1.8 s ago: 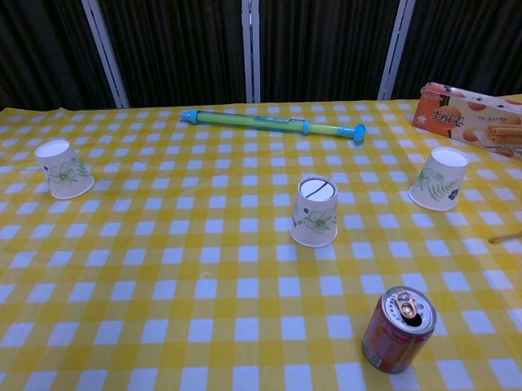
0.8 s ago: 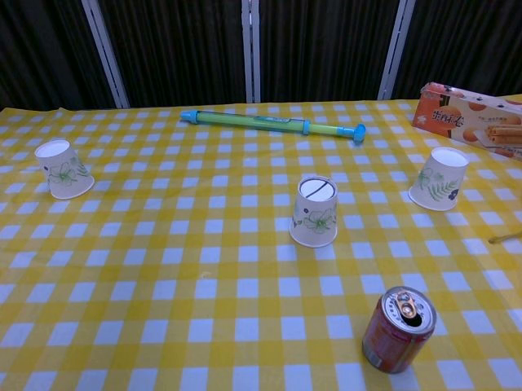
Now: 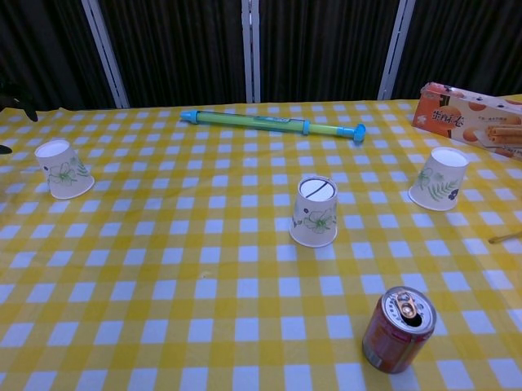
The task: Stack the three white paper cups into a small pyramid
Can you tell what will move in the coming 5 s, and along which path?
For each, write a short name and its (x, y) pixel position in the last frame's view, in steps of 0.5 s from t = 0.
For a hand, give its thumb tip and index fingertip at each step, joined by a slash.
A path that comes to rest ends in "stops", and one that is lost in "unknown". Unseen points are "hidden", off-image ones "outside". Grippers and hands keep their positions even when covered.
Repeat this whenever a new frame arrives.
white paper cup with green flower print: (65, 169) (65, 170) (112, 159) (188, 171) (262, 206) (263, 211) (268, 209) stops
left robot hand: (11, 151)/(36, 121) (46, 166)/(64, 141) (91, 154)/(111, 127) (167, 166)/(190, 137) (242, 201)/(268, 171) (246, 207)/(270, 177) (253, 210)/(287, 157) (182, 176)/(215, 95) outside outside outside

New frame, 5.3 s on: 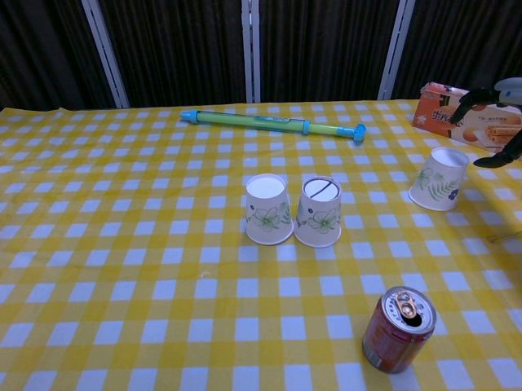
white paper cup with green fern print: (440, 179) (437, 180) (430, 176) (372, 106) (317, 93) (310, 135) (305, 151) (300, 160) (297, 164) stops
right robot hand: (475, 163)/(452, 122) (464, 174)/(446, 139) (447, 172)/(436, 144) (394, 101)/(381, 63) (340, 86)/(328, 42) (329, 131)/(315, 90) (323, 147)/(311, 108) (318, 158)/(305, 119) (339, 150)/(321, 101) (383, 122)/(361, 60) outside

